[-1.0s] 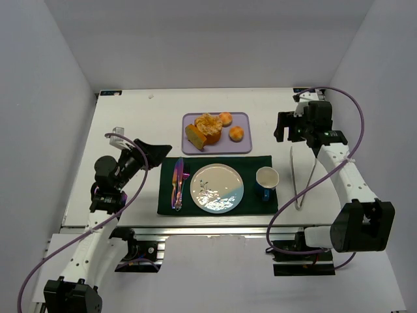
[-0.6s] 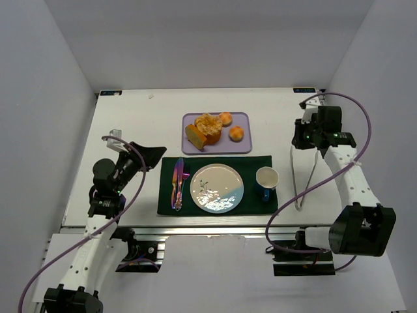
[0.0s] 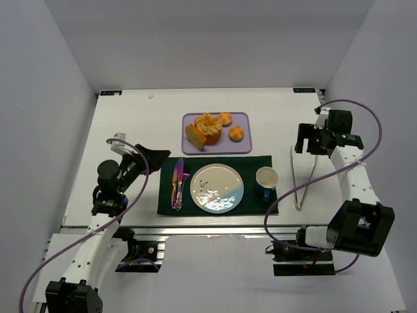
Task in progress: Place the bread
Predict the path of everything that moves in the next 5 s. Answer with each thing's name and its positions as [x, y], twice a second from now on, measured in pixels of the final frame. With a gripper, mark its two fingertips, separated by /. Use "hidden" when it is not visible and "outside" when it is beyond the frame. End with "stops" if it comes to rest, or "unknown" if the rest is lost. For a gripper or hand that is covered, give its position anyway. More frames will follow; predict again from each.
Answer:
metal tongs: [302, 177] [302, 177] [302, 177] [301, 177] [300, 170] [299, 156] [296, 150] [295, 141] [285, 114] [248, 120] [233, 131]
robot's right gripper: [296, 149]/[317, 150] [299, 174]/[320, 173] [293, 181]/[313, 180] [291, 182]/[311, 182] [294, 178]/[310, 177] [292, 155]/[310, 152] [289, 159]/[306, 156] [298, 154]/[298, 154] [288, 120]/[290, 118] [249, 128]/[251, 125] [237, 140]/[239, 133]

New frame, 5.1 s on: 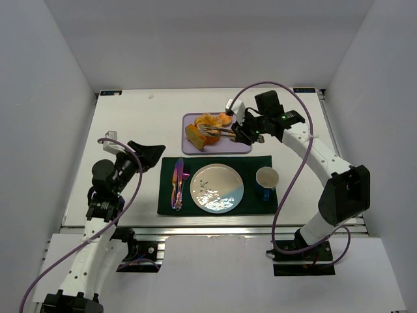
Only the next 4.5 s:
metal tongs: [229, 134] [227, 139] [226, 140] [228, 141] [236, 158] [243, 172] [246, 176] [247, 159] [277, 148] [298, 157]
slice of bread: [195, 137] [194, 137] [192, 137] [194, 141] [198, 161] [206, 177] [211, 182] [209, 176] stops
robot's right gripper: [235, 141]/[238, 134] [230, 149]/[234, 141] [232, 146]/[232, 145] [235, 143]/[237, 140] [247, 164]/[247, 161] [257, 182]/[257, 179] [256, 183]/[258, 175] [253, 168]/[254, 165] [298, 147]/[301, 147] [294, 163]/[307, 164]

